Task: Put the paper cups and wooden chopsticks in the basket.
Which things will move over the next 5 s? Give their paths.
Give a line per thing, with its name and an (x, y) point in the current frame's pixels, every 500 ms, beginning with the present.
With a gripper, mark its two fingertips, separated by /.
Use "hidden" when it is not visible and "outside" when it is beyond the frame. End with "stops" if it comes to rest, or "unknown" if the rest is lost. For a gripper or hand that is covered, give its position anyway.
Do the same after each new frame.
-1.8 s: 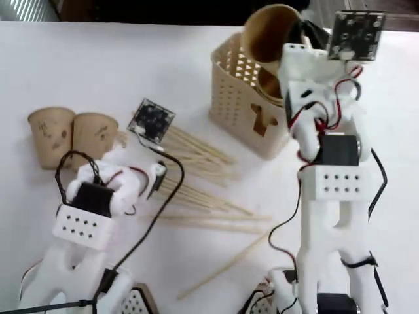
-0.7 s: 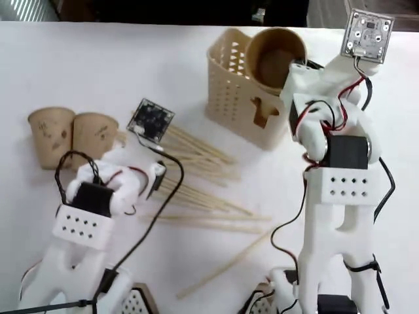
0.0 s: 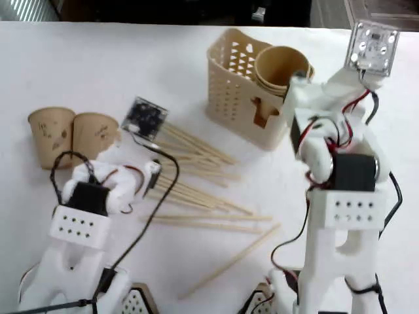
brown paper cup: (94, 142) (94, 142) (94, 142) (103, 138) (111, 138) (117, 140) (129, 130) (170, 79) (233, 38) (292, 38) (297, 46)
left gripper: (133, 167)/(126, 165) (60, 137)/(44, 136) (111, 149)/(68, 145) (118, 158)/(73, 149) (121, 158)/(78, 147) (124, 158)/(85, 144) (138, 153)/(102, 134) (182, 113)/(145, 92) (244, 76)/(208, 57) (298, 71)/(263, 54) (304, 84)/(270, 63)
right gripper: (298, 73)/(317, 82) (267, 154)/(278, 150) (261, 169)/(270, 166) (263, 168)/(273, 166) (272, 167)/(281, 166) (276, 167)/(286, 166) (284, 165)/(295, 166) (324, 156)/(339, 165) (353, 150)/(371, 167) stops

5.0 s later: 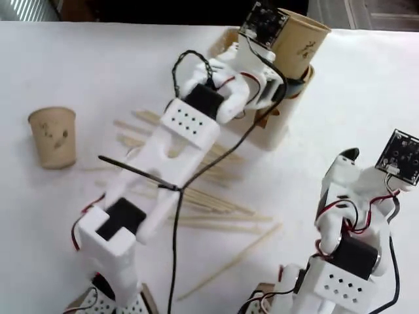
brown paper cup: (297, 46) (292, 48) (291, 49) (285, 50) (280, 69) stops
left gripper: (304, 84)/(270, 63) (297, 73)/(262, 58) (273, 73)/(258, 59) (267, 82)/(253, 65) (247, 71)/(213, 58) (162, 96)/(126, 94) (77, 122)/(40, 130) (68, 128)/(31, 136) (71, 132)/(37, 136) (93, 128)/(52, 127) (83, 120)/(47, 121)
right gripper: (356, 150)/(373, 167) (356, 150)/(373, 167) (356, 150)/(373, 167) (355, 151)/(372, 169) (354, 151)/(371, 169) (346, 151)/(365, 167) (339, 152)/(358, 165) stops

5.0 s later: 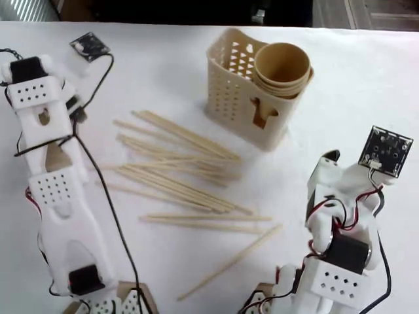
brown paper cup: (56, 139) (57, 141) (60, 140) (79, 141) (101, 142) (105, 140) (97, 136) (104, 132) (119, 133) (132, 139) (137, 148)
left gripper: (83, 120)/(47, 121) (27, 111)/(3, 119) (36, 130)/(20, 133) (43, 123)/(28, 125) (49, 110)/(34, 112) (58, 108)/(44, 111) (70, 112)/(56, 119) (88, 111)/(75, 122) (103, 107)/(90, 122) (124, 103)/(109, 124) (152, 99)/(132, 124)
right gripper: (337, 152)/(357, 165) (337, 152)/(357, 165) (337, 152)/(357, 165) (323, 149)/(345, 159) (306, 145)/(330, 152) (258, 144)/(280, 143) (189, 143)/(206, 134) (145, 139)/(158, 125) (155, 130)/(168, 116) (200, 110)/(216, 96) (228, 105)/(247, 95)

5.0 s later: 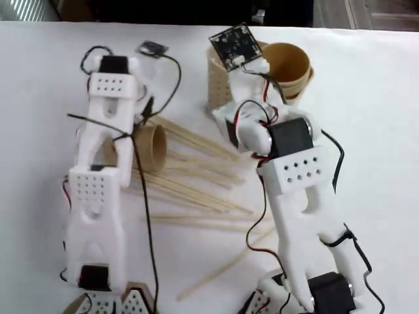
brown paper cup: (137, 148) (138, 144) (135, 144) (133, 141) (142, 128) (192, 84) (304, 41) (304, 48) (283, 62) stops
left gripper: (152, 99)/(132, 124) (127, 96)/(109, 121) (80, 89)/(66, 117) (49, 89)/(39, 118) (47, 100)/(37, 127) (51, 107)/(41, 133) (51, 107)/(41, 133) (51, 107)/(41, 133) (42, 94)/(32, 120) (27, 85)/(14, 105) outside
right gripper: (228, 105)/(247, 95) (178, 141)/(196, 128) (157, 146)/(174, 132) (140, 148)/(154, 135) (143, 134)/(153, 125) (199, 98)/(211, 92) (296, 60)/(308, 55) (292, 64)/(304, 58) (260, 64)/(329, 29) (251, 97)/(294, 74) (222, 121)/(253, 102)

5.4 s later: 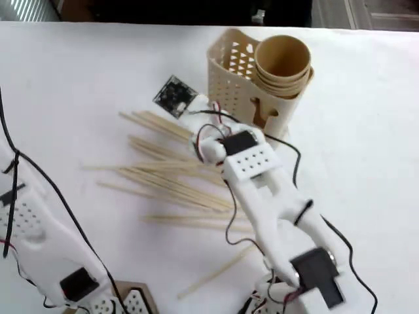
wooden chopstick: (145, 166) (145, 166) (145, 166) (145, 167) (164, 164) (170, 119) (172, 84) (183, 45) (210, 21) (235, 29) (234, 50)
wooden chopstick: (181, 173) (181, 173) (181, 173) (181, 173) (181, 170) (191, 145) (201, 145) (204, 149) (200, 153) stops
left gripper: outside outside (8, 182)/(1, 187) (26, 200)/(20, 204) (29, 203)/(22, 207) stops
right gripper: (199, 141)/(219, 124) (181, 160)/(202, 141) (165, 183)/(183, 160) (165, 179)/(177, 160) (181, 172)/(185, 166) (185, 137)/(190, 132) (180, 104)/(186, 100) (185, 52)/(192, 49) (207, 9)/(215, 7) (230, 16)/(238, 14) (235, 24)/(251, 24)

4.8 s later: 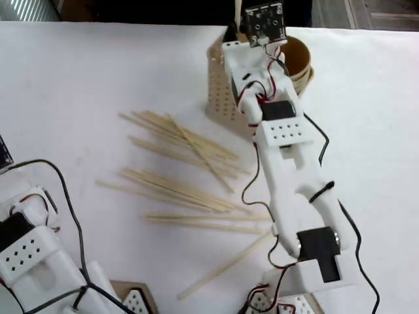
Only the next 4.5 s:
wooden chopstick: (238, 38) (228, 69) (224, 77) stops
wooden chopstick: (209, 217) (209, 217) (209, 217) (209, 217) (209, 217) (209, 217) (210, 218) (212, 205) (215, 129) (219, 54)
wooden chopstick: (200, 225) (200, 225) (200, 225) (200, 225) (200, 225) (200, 225) (201, 225) (203, 210) (208, 136) (213, 61)
left gripper: (29, 203)/(22, 207) (29, 203)/(22, 207) (46, 189)/(37, 192) (99, 198)/(93, 192) (161, 213)/(160, 198) (190, 225)/(192, 205) (208, 232)/(211, 212) (213, 212)/(213, 204) (212, 140)/(209, 132) (211, 67)/(206, 60)
right gripper: (233, 24)/(242, 22) (238, 25)/(264, 26) (238, 76)/(268, 68) (291, 116)/(317, 113) (357, 150)/(377, 155) (382, 162)/(399, 171) (395, 167)/(409, 178) stops

